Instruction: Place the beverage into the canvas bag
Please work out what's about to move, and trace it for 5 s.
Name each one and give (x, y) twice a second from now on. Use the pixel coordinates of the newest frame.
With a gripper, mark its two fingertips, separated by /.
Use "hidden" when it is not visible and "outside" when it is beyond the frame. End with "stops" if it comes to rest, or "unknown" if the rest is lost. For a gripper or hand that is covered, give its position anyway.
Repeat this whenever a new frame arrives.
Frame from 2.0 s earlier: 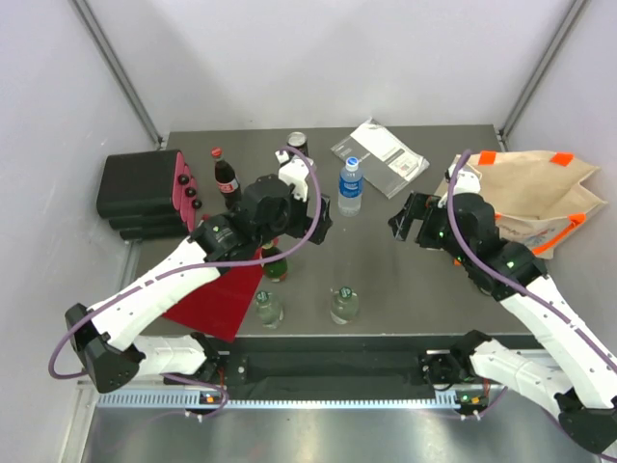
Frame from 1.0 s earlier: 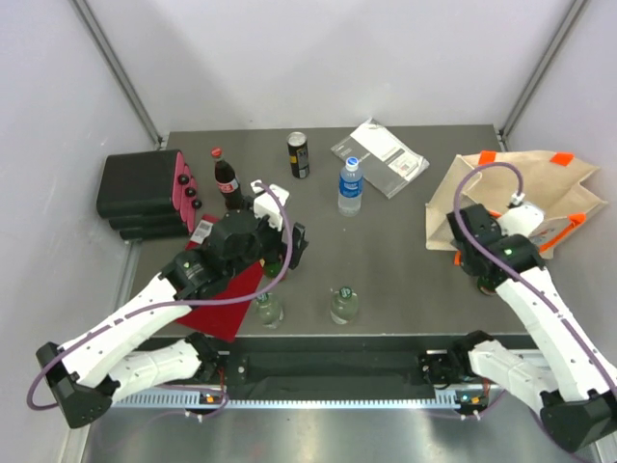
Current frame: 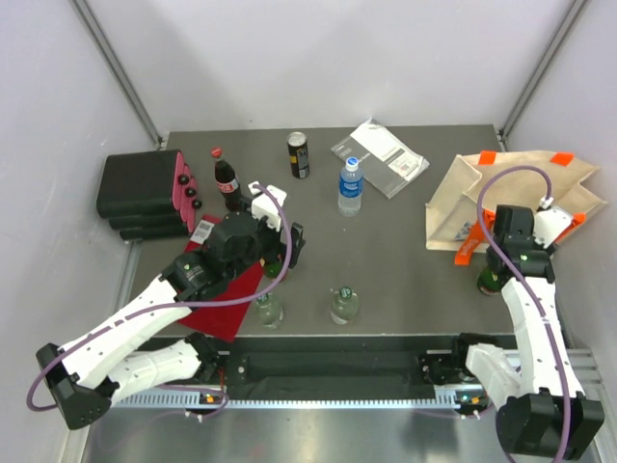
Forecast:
green glass bottle: (494, 277) (486, 276) (420, 264) (401, 262) (396, 262) (400, 264) (405, 235) (457, 172) (516, 167) (496, 186) (487, 188)
robot's right gripper: (509, 252)/(525, 264) (503, 255)/(511, 260) (434, 243)/(442, 244) (398, 237)/(408, 235) (390, 243)/(406, 241) (395, 237)/(403, 235) (405, 206)/(414, 204) (474, 123)/(486, 123) (543, 121)/(555, 124) (509, 162)/(518, 165) (498, 164)/(506, 166)

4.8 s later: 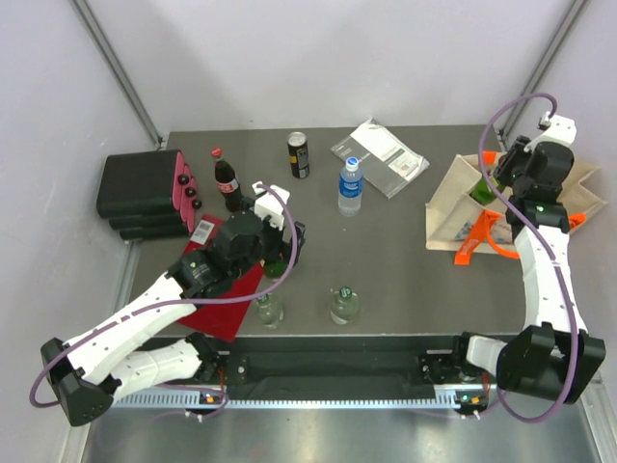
green glass bottle: (490, 186) (481, 193) (473, 200) (469, 202) stops
robot's left gripper: (271, 222)/(303, 238) (271, 222)/(303, 238) (271, 222)/(303, 238) (271, 222)/(303, 238) (270, 222)/(303, 238) (270, 222)/(303, 238) (266, 221)/(299, 236) (253, 217)/(288, 230) stops
robot's right gripper: (505, 159)/(514, 162) (486, 175)/(494, 178) (477, 179)/(484, 182) (475, 180)/(487, 185) (483, 167)/(498, 173) (499, 153)/(519, 160) (385, 213)/(406, 208) (344, 277)/(366, 261) (328, 301)/(355, 279) (326, 307)/(352, 288) (332, 306)/(351, 293)

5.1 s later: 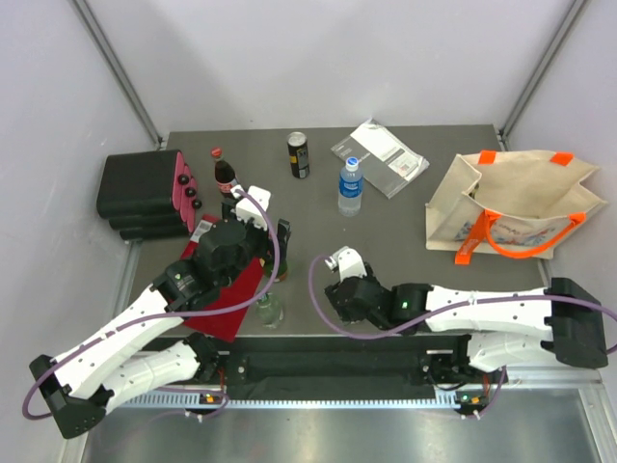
clear glass bottle: (348, 305) (390, 242) (467, 166) (523, 178) (512, 180) (502, 188) (495, 193) (492, 197) stops
robot's right gripper: (339, 303)/(358, 290) (365, 233)/(389, 223) (461, 142)/(493, 141) (521, 154)/(552, 160) (511, 159)/(537, 167) (506, 170)/(530, 179) (496, 176)/(518, 185) (489, 182)/(510, 191) (485, 188)/(505, 198) (484, 191)/(504, 201) (489, 174)/(514, 187)

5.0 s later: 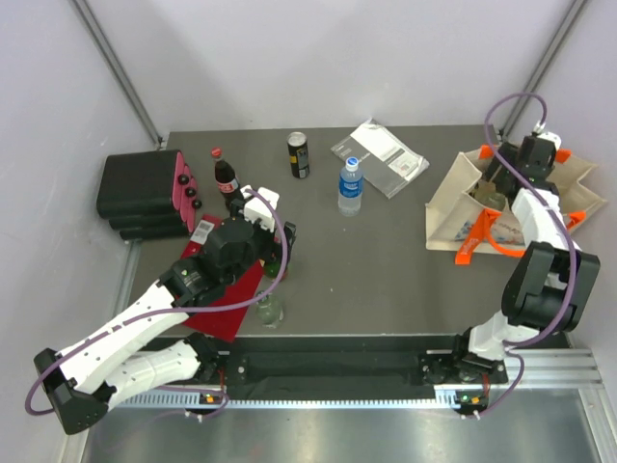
plastic water bottle with blue label: (350, 187) (350, 187) (350, 187) (350, 187) (350, 187) (350, 187) (356, 184) (370, 179) (463, 152) (531, 147) (539, 159)
robot's right gripper: (489, 174)/(514, 187) (507, 145)/(535, 158) (425, 128)/(458, 130) (339, 162)/(371, 154) (333, 171)/(363, 162) (337, 180)/(362, 173) (346, 179)/(361, 175) (361, 172)/(377, 168) (458, 126)/(479, 126) (539, 126)/(562, 132) (541, 138)/(562, 145)

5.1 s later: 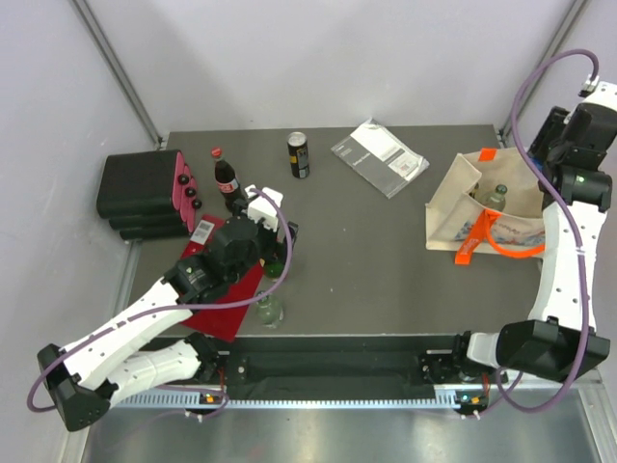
plastic water bottle with blue label: (542, 162) (541, 169) (528, 181) (521, 190) (518, 194) (517, 198) (518, 200) hidden (518, 200) stops
robot's left gripper: (262, 221)/(295, 236) (265, 223)/(297, 238) (266, 222)/(298, 238) (266, 222)/(298, 238) (266, 222)/(298, 238) (264, 222)/(297, 237) (264, 222)/(297, 237) (262, 220)/(295, 234) (234, 176)/(271, 190) (209, 178)/(247, 189) (196, 180)/(235, 190)
robot's right gripper: (544, 142)/(565, 149) (547, 152)/(567, 159) (532, 167)/(549, 174) (522, 176)/(538, 183) (517, 177)/(536, 186) (524, 153)/(548, 165) (527, 126)/(555, 138) (393, 156)/(420, 154) (317, 227)/(336, 210) (264, 265)/(278, 242) (247, 308)/(257, 281)

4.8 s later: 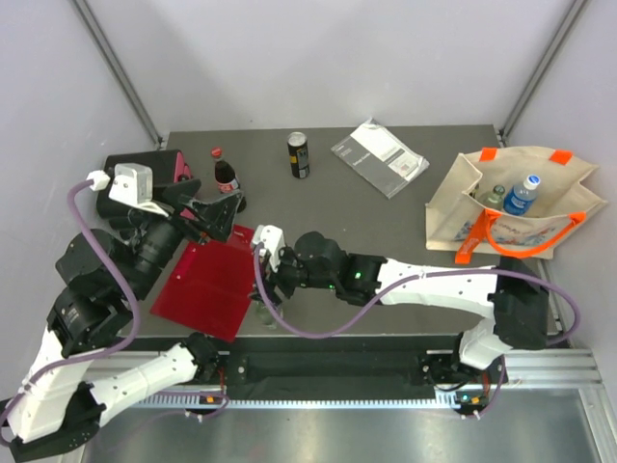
clear glass bottle: (268, 310) (268, 310) (268, 310) (273, 309) (323, 291) (378, 268) (407, 199) (509, 137) (550, 140) (562, 155) (551, 171)
robot's left gripper: (202, 179)/(241, 189) (192, 180)/(230, 190) (200, 183)/(238, 192) (206, 187)/(244, 196) (234, 195)/(272, 205) (273, 206)/(306, 223) (282, 210)/(313, 231) (273, 216)/(305, 236) stops
robot's right gripper: (249, 295)/(260, 268) (249, 316)/(260, 287) (254, 319)/(266, 290) (258, 316)/(268, 294) (303, 303)/(318, 285) (367, 261)/(388, 252) (391, 191)/(416, 187) (501, 109)/(532, 114) (571, 115)/(602, 125) (568, 130)/(596, 140) (551, 154)/(576, 164)

